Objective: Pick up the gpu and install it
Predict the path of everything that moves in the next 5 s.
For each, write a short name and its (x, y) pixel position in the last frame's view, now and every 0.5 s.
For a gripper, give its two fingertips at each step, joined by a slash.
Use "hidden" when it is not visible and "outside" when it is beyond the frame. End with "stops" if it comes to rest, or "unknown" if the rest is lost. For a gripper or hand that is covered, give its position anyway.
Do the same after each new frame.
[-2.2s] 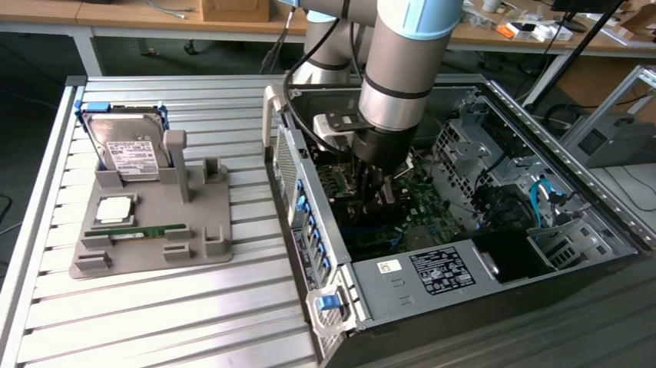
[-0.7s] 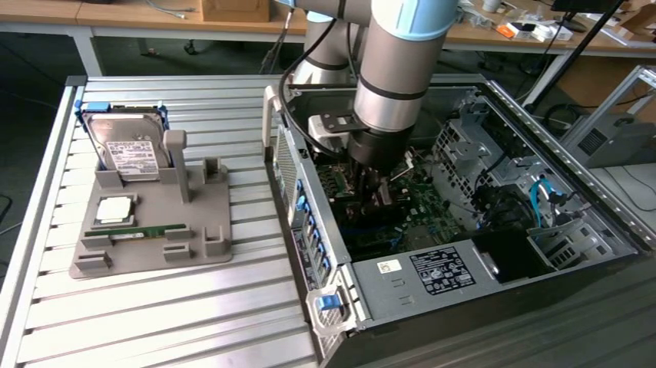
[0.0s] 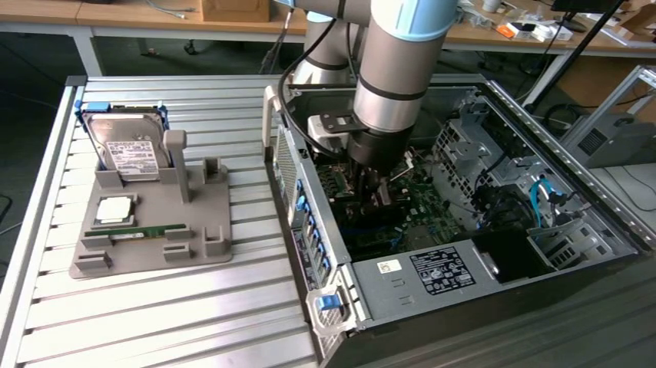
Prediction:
black graphics card with metal bracket: (359, 210) (359, 210) (359, 211) (359, 211) (360, 211) (365, 209) (369, 208) (373, 206) (377, 204) (380, 200) (383, 191)
gripper: (354, 210)/(357, 219) (353, 209)/(357, 218) (352, 207)/(355, 216) (352, 206)/(355, 215) (352, 206)/(355, 215) (353, 202)/(357, 211) (355, 200)/(358, 209) (363, 200)/(367, 209) (371, 199)/(374, 208) (376, 196)/(379, 205) (380, 186)/(384, 195)

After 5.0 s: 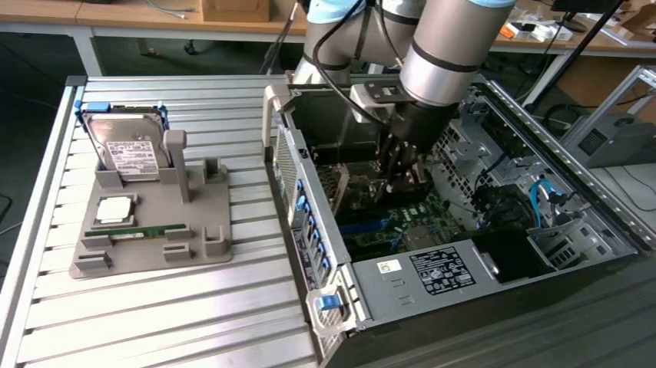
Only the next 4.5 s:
black graphics card with metal bracket: (383, 191) (386, 187) (389, 184) (397, 185) (407, 187) (408, 187) (409, 187) (406, 186) (404, 184) (399, 192)
gripper: (380, 186)/(384, 195) (384, 177)/(388, 186) (384, 176)/(388, 185) (394, 176)/(399, 185) (403, 180)/(407, 189) (403, 180)/(407, 189) (405, 180)/(410, 189) (403, 176)/(407, 185) (400, 177)/(405, 186) (397, 185)/(402, 194)

